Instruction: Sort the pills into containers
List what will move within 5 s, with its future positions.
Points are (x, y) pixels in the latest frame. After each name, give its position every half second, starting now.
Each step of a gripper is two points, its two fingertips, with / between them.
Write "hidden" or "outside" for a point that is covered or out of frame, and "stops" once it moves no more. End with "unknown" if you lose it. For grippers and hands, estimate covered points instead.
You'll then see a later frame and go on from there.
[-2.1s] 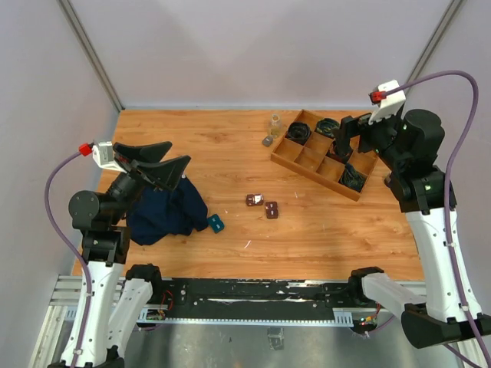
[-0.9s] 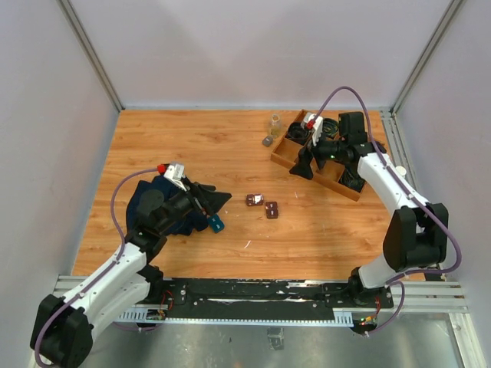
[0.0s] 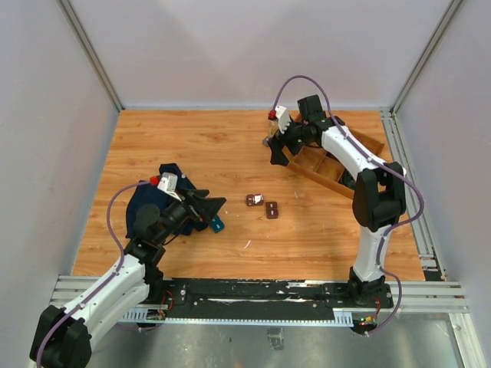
grey pill box with clear lid: (267, 141) (267, 141) (267, 141) (267, 141) (267, 141) hidden hidden hidden (270, 182) (274, 195) (272, 191)
robot's left gripper: (208, 191)/(224, 197) (205, 192)/(222, 197) (204, 192)/(221, 197) (204, 193)/(221, 197) (203, 193)/(221, 198) (203, 193)/(221, 198) (203, 193)/(221, 198) (208, 192)/(222, 200) (221, 197)/(225, 204) (240, 204)/(241, 209) (253, 197)/(249, 198)
robot's right gripper: (271, 163)/(283, 145) (259, 151)/(272, 136) (258, 158)/(270, 143) (260, 152)/(274, 138) (261, 149)/(274, 138) (262, 148)/(271, 140) (260, 148)/(267, 142) (261, 164)/(265, 156) (272, 190)/(270, 176) (276, 203)/(273, 189) (273, 199)/(271, 185)

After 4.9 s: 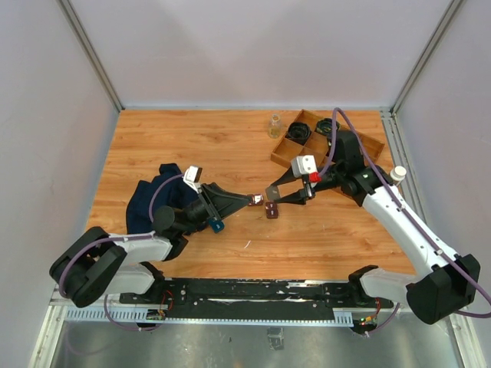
grey pill box with clear lid: (272, 193) (266, 181) (261, 185) (258, 186) (258, 186) (258, 187) (258, 189) (259, 192) (260, 196) (261, 198) (263, 201)
robot's left gripper: (252, 198)/(248, 200) (258, 194)/(251, 191) (260, 191)/(252, 187) (262, 189)/(256, 186) (261, 188)/(257, 186) (260, 189)/(257, 188) (260, 190)/(257, 188) (260, 195)/(257, 193) (262, 199)/(259, 197) (263, 202)/(260, 201) (265, 204)/(262, 203)
robot's right gripper: (274, 201)/(271, 186) (267, 189)/(264, 174) (262, 193)/(258, 178) (260, 194)/(256, 180) (260, 194)/(256, 179) (263, 201)/(257, 176) (260, 197)/(257, 181) (261, 200)/(258, 186) (267, 198)/(265, 178) (271, 187)/(271, 172) (271, 190)/(270, 180)

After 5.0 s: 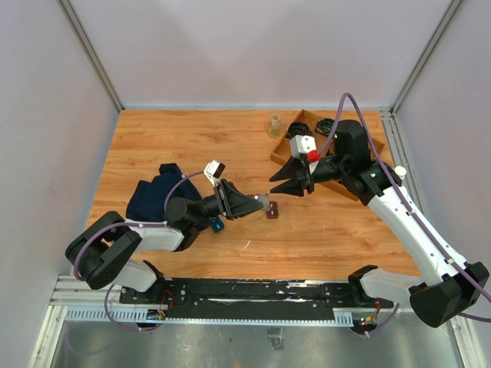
grey pill box with clear lid: (263, 201) (264, 202) (265, 202) (274, 202) (276, 202) (275, 201) (272, 200) (273, 202) (284, 214) (291, 222) (295, 227)
robot's left gripper: (265, 204)/(262, 203) (265, 205)/(262, 204) (265, 205)/(261, 202) (247, 198)/(250, 201) (257, 197)/(270, 202) (264, 199)/(275, 203) (262, 202)/(270, 205) (263, 201)/(270, 204) (250, 209)/(260, 216) (235, 212)/(248, 219) (233, 213)/(246, 220)
robot's right gripper: (271, 190)/(270, 180) (272, 194)/(271, 185) (273, 194)/(273, 192) (282, 194)/(282, 193) (283, 194)/(283, 193) (283, 194)/(283, 193) (282, 198)/(282, 196) (281, 204)/(281, 202) (291, 206)/(291, 204) (297, 219)/(297, 217) (297, 221)/(296, 219)

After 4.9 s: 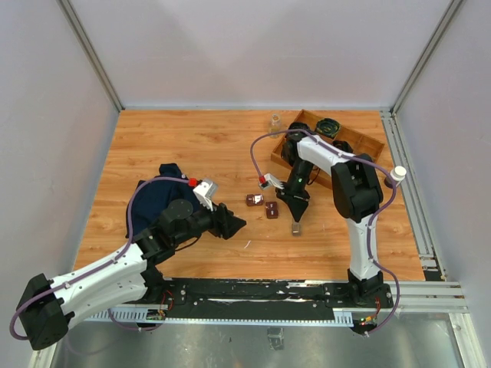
clear pill bottle: (275, 127) (275, 127) (275, 127) (275, 127) (275, 127) (275, 127) (275, 127) (275, 127) (274, 127) (269, 133) (259, 150)
robot's left gripper: (233, 213)/(246, 220) (232, 213)/(245, 220) (232, 213)/(245, 220) (231, 212)/(245, 221) (231, 181)/(249, 187) (253, 128)/(271, 130) (263, 119)/(280, 123) (267, 117)/(281, 121) (272, 115)/(281, 117) (266, 109)/(275, 112) (252, 124)/(260, 128)
robot's right gripper: (297, 222)/(296, 219) (297, 221)/(295, 216) (295, 218)/(293, 211) (293, 211)/(292, 202) (293, 178)/(295, 162) (293, 180)/(300, 157) (303, 170)/(314, 150) (303, 170)/(313, 150) (303, 170)/(313, 151) (303, 171)/(311, 151) (299, 183)/(303, 158)

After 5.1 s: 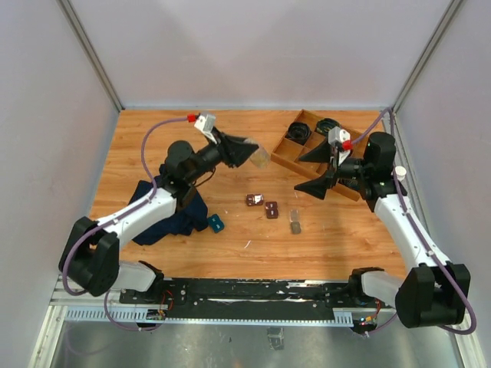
clear pill bottle: (257, 154) (260, 188) (261, 190) (261, 189) (262, 188) (264, 189) (270, 194) (272, 201) (272, 201) (272, 199) (274, 197)
robot's left gripper: (251, 140)/(258, 144) (247, 176)/(253, 179) (251, 178)/(257, 180) (253, 178)/(259, 180) (254, 178)/(260, 180) (245, 175)/(256, 186) (246, 190)/(257, 223) (261, 191)/(265, 214) (264, 195)/(266, 209) (263, 190)/(268, 201) (264, 184)/(272, 186)
robot's right gripper: (295, 186)/(298, 159) (275, 198)/(277, 168) (259, 201)/(262, 173) (253, 201)/(256, 178) (252, 200)/(255, 185) (256, 202)/(256, 187) (265, 211)/(262, 194) (268, 215)/(263, 199) (268, 216)/(264, 200) (268, 214)/(265, 198) (269, 210)/(267, 194)

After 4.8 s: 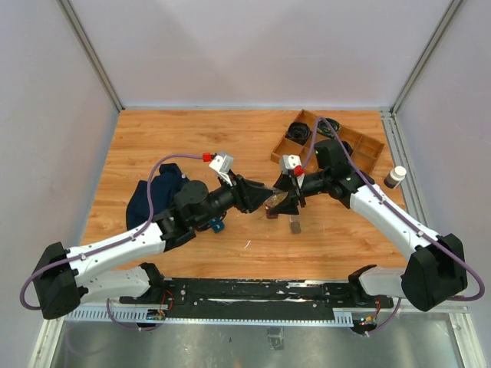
robot's left gripper: (264, 185)/(272, 190) (256, 182)/(274, 186) (250, 180)/(270, 194) (249, 182)/(267, 204) (250, 184)/(266, 212) (255, 178)/(266, 207) (265, 178)/(271, 198) (269, 184)/(272, 197) (268, 184)/(274, 193) (267, 186)/(275, 188) (256, 183)/(276, 184)

